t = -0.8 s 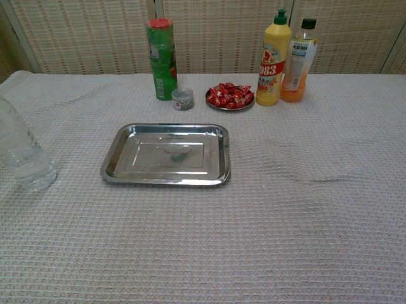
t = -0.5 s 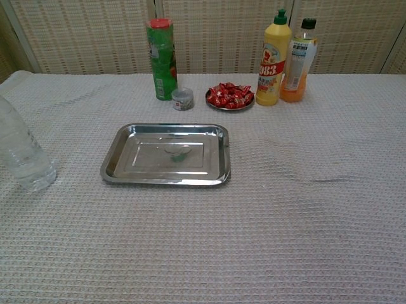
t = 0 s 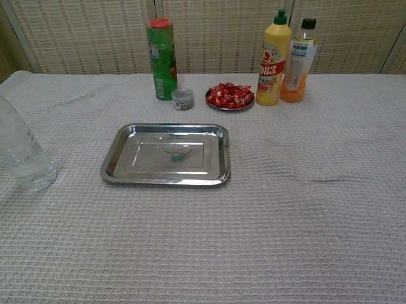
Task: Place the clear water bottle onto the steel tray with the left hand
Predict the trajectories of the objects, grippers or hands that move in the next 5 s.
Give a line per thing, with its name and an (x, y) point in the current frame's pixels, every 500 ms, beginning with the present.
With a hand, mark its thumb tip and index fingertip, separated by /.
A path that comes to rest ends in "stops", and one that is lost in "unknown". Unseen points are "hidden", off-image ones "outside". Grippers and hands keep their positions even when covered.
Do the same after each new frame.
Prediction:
clear water bottle: (14, 137) (14, 137) (14, 137) (16, 135) (11, 130) (2, 90) (2, 96) (8, 101) (5, 77) (20, 80) (81, 85)
left robot hand: outside (3, 156)/(7, 119) (11, 154)/(11, 115) (19, 151)/(21, 118) (15, 144)/(22, 116) outside (0, 112)/(5, 80) (4, 112)/(14, 77) (3, 87)/(9, 51) (23, 95)/(30, 59) (89, 108)/(97, 74)

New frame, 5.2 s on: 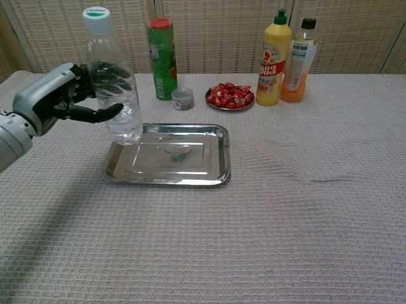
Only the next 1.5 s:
clear water bottle: (113, 80) (143, 105) (143, 111) (140, 110)
left robot hand: (122, 106)/(129, 74) (149, 125)/(154, 97) (147, 137)/(147, 96) (110, 138)/(114, 89)

